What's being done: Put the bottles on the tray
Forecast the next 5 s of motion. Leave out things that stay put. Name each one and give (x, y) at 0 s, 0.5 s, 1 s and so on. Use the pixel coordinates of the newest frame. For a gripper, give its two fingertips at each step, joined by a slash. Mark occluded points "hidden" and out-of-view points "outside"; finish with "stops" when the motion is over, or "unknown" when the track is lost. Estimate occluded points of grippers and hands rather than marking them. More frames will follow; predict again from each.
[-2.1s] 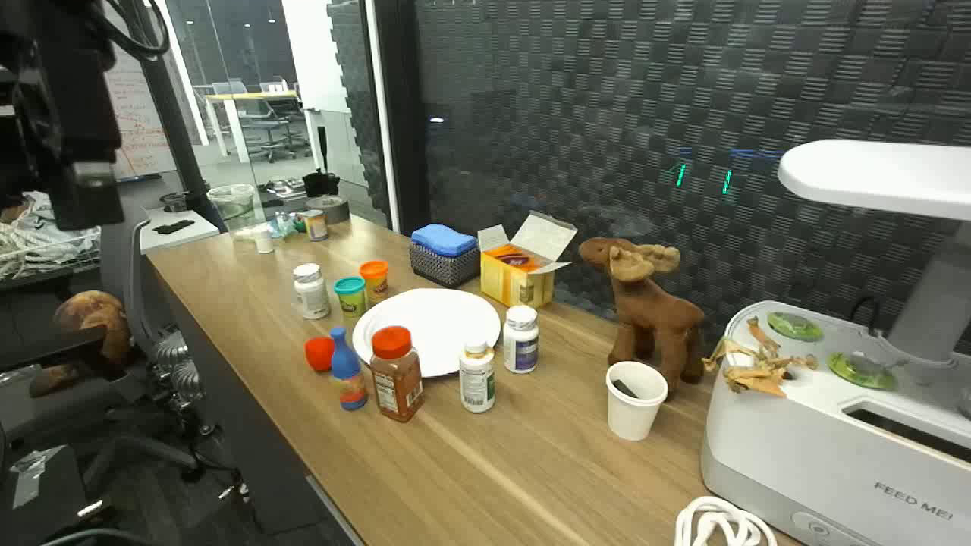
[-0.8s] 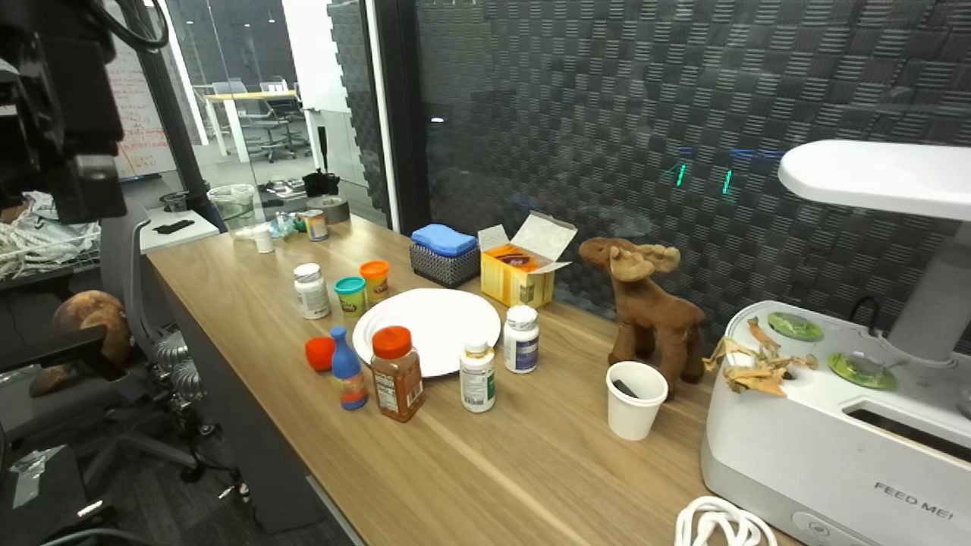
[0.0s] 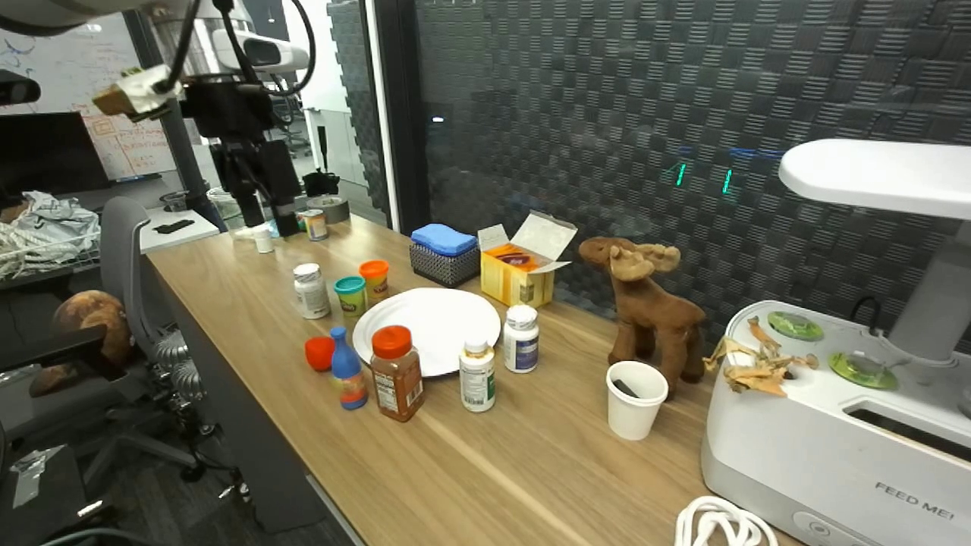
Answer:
yellow Play-Doh tub with orange lid: (375, 279) (375, 279) (375, 279) (375, 279) (375, 279) (375, 279) (375, 278) (383, 268) (407, 259) (431, 275) (439, 293)
gripper: (291, 233)/(258, 225) (327, 234)/(297, 223) (355, 245)/(323, 238) (371, 250)/(339, 245) (380, 259)/(349, 255) (383, 267)/(353, 261) (383, 273)/(364, 269) (386, 267)/(369, 263) (419, 246)/(402, 244) (440, 266)/(425, 263) (445, 289)/(432, 283)

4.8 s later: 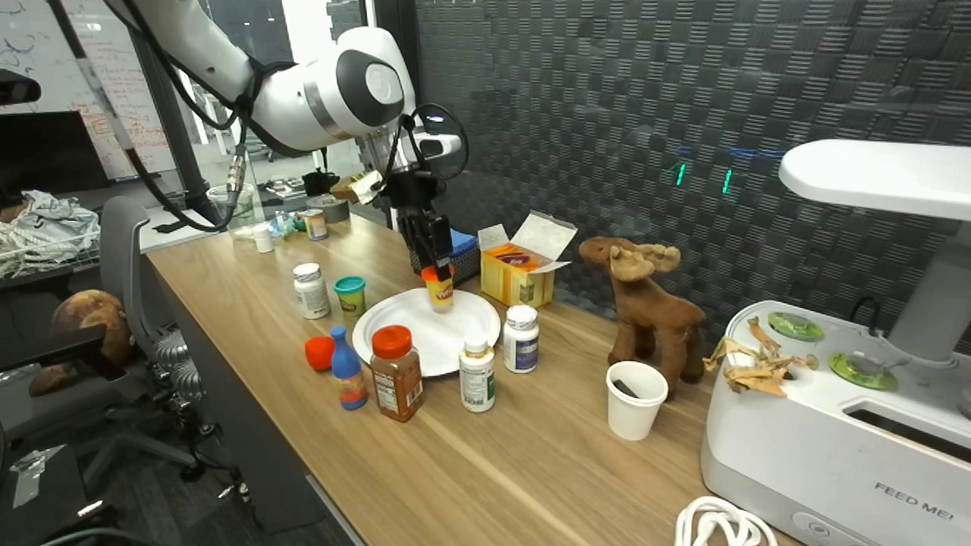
Play-Doh tub with teal lid: (350, 296) (350, 296) (350, 296) (350, 296) (350, 296) (350, 296) (350, 296) (352, 292) (362, 272) (377, 271) (395, 284)
gripper: (445, 279)/(432, 275) (446, 299)/(435, 290) (448, 298)/(433, 284) (377, 269)/(368, 255) (343, 280)/(349, 258) (349, 289)/(356, 263) (342, 298)/(352, 271) (349, 296)/(356, 279) (353, 276)/(359, 260) (380, 275)/(387, 258) (395, 293)/(401, 276)

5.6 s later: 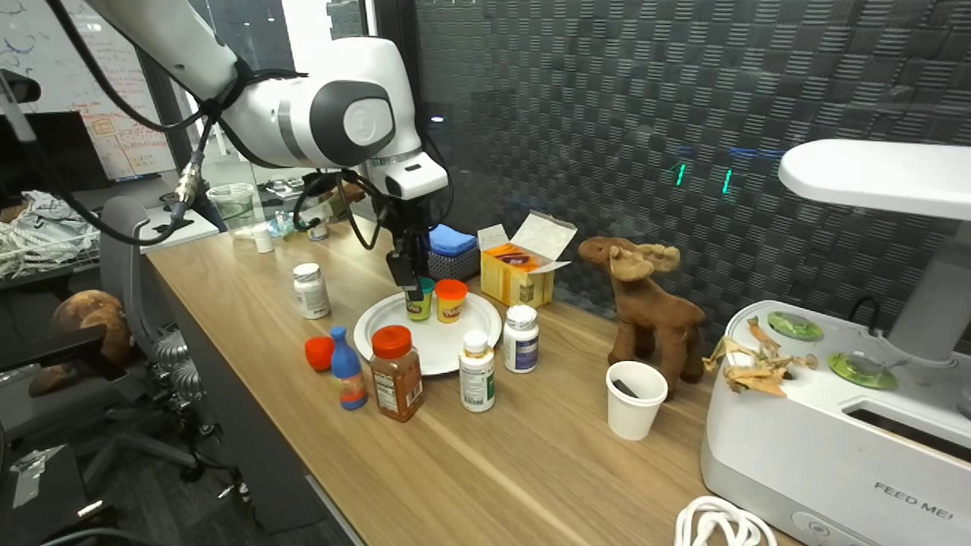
white pill bottle with grey label: (311, 291) (311, 291) (311, 291) (311, 291) (311, 291) (311, 291) (311, 291) (311, 291) (314, 288) (327, 265) (353, 240)
gripper: (418, 299)/(424, 282) (413, 296)/(420, 280) (408, 299)/(415, 282) (404, 299)/(412, 276) (360, 252)/(363, 227) (284, 250)/(282, 227) (288, 269)/(280, 248) (309, 273)/(299, 254) (319, 279)/(313, 268) (329, 252)/(325, 243) (356, 220)/(353, 212)

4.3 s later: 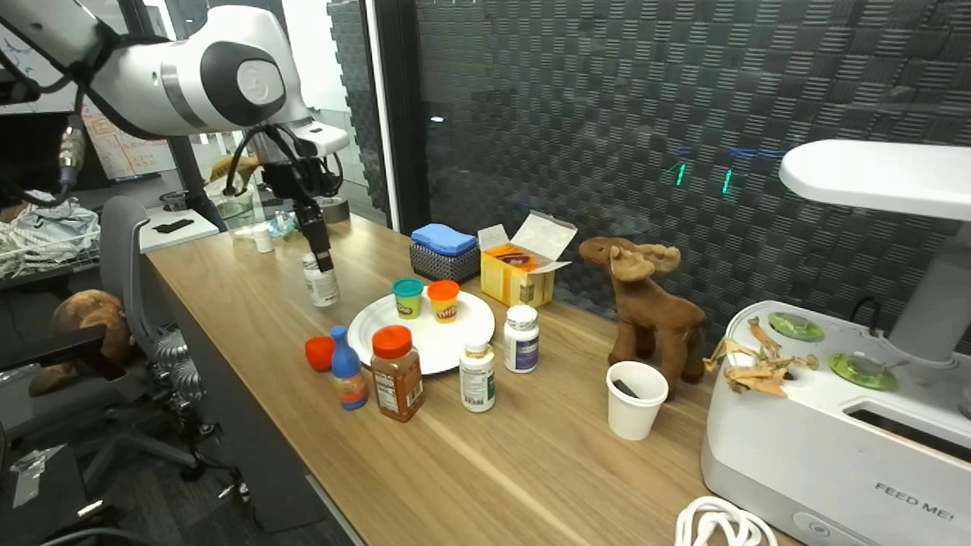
white pill bottle with grey label: (320, 279) (341, 238) (379, 260) (414, 317) (428, 326) (438, 322) (449, 318) (455, 315) stops
gripper: (328, 268)/(323, 258) (344, 223)/(341, 215) (387, 247)/(386, 238) (422, 313)/(423, 301) (434, 315)/(437, 301) (443, 311)/(448, 297) (452, 312)/(458, 297) (460, 306)/(467, 291) (455, 306)/(462, 292) (454, 312)/(468, 286) (491, 314)/(504, 284)

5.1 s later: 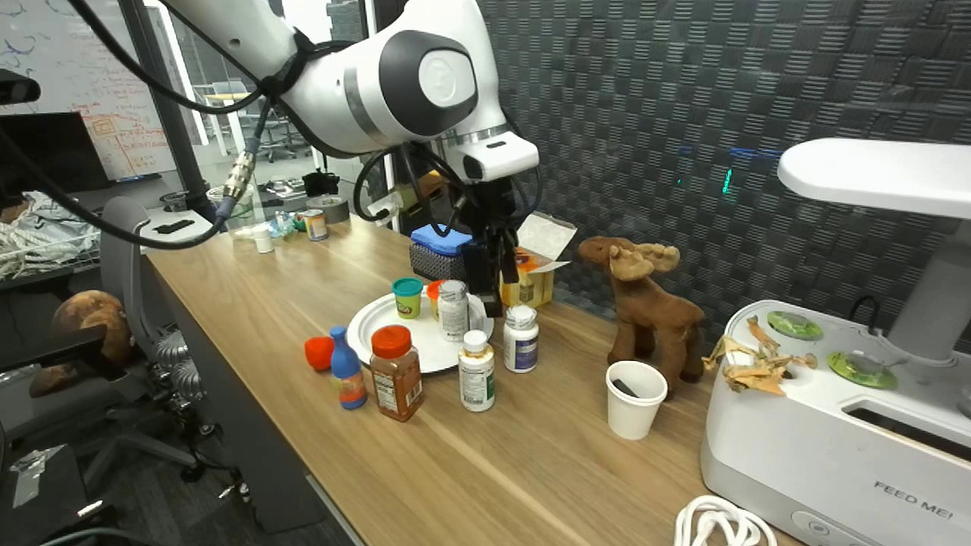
white pill bottle with purple label: (520, 340) (520, 340) (520, 340) (520, 340) (522, 337) (489, 294) (446, 296) (423, 313) (427, 320) stops
gripper: (497, 316)/(511, 285) (508, 322)/(523, 289) (508, 323)/(526, 290) (508, 331)/(520, 308) (511, 330)/(520, 313) (480, 286)/(486, 272) (430, 284)/(437, 271) (405, 305)/(414, 290) (416, 315)/(421, 297) (408, 310)/(409, 293) (416, 320)/(415, 304)

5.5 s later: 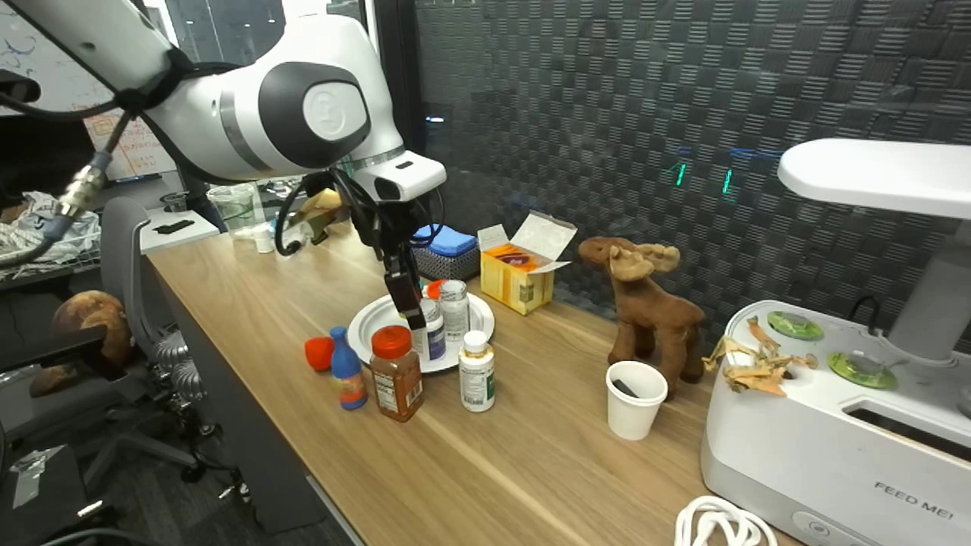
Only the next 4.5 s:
white pill bottle with green label: (476, 373) (476, 373) (476, 373) (476, 373) (476, 373) (476, 373) (474, 368) (454, 332) (435, 296) (408, 235)
gripper: (419, 326)/(418, 308) (419, 319)/(415, 290) (425, 281)/(423, 257) (441, 311)/(437, 282) (449, 349)/(446, 312) (470, 360)/(471, 315) (471, 357)/(473, 333) (471, 353)/(472, 338) (439, 287)/(440, 278) (377, 169)/(377, 169)

